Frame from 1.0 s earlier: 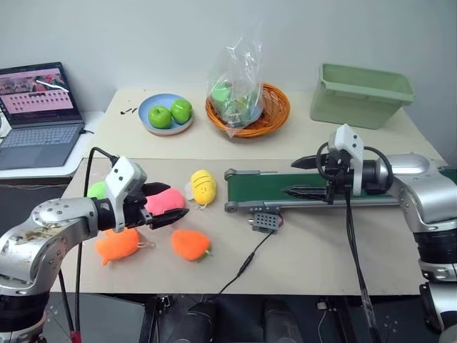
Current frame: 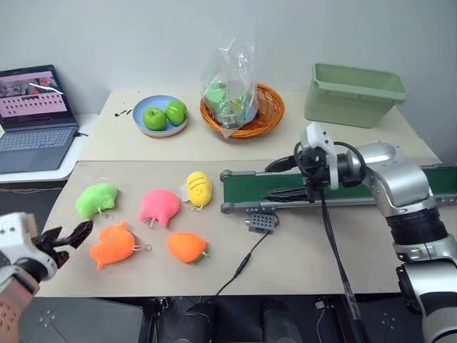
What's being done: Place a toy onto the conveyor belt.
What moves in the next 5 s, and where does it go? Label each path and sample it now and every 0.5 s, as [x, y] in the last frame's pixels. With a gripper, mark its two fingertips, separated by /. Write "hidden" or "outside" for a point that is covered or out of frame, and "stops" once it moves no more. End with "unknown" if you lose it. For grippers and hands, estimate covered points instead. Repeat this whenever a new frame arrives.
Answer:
orange plush fish toy: [114, 244] [111, 246] [111, 247] [116, 243] [113, 214] [139, 123] [186, 161] [224, 164] [227, 173] [231, 181] [232, 178]
left gripper: [62, 227]/[93, 221] [79, 247]/[84, 238] [96, 269]/[98, 247] [105, 256]/[109, 233] [103, 218]/[107, 210] [130, 127]/[140, 122] [184, 176]/[188, 158] [220, 176]/[226, 164] [224, 182]/[231, 174] [228, 188]/[234, 181] [228, 185]/[235, 178]
right gripper: [264, 170]/[262, 197] [262, 178]/[262, 207] [264, 175]/[267, 204] [268, 173]/[271, 202] [268, 171]/[271, 200] [264, 169]/[267, 198] [275, 168]/[273, 197] [285, 171]/[281, 200] [293, 171]/[287, 202] [295, 169]/[288, 199] [296, 162]/[288, 192]

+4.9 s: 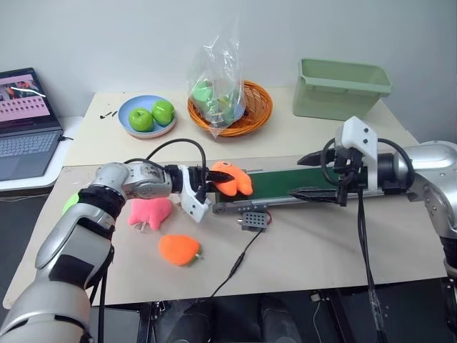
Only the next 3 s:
orange plush fish toy: [231, 178] [234, 177] [233, 178] [251, 183] [291, 179] [321, 174] [362, 171]
left gripper: [228, 185]/[234, 178] [231, 183]/[238, 176] [230, 183]/[237, 175] [229, 195]/[235, 166] [211, 179]/[205, 146] [193, 161]/[178, 140] [197, 169]/[180, 149]
right gripper: [296, 163]/[288, 193] [296, 160]/[288, 190] [297, 160]/[288, 190] [298, 159]/[288, 189] [301, 156]/[291, 186] [293, 149]/[287, 179] [289, 151]/[285, 180]

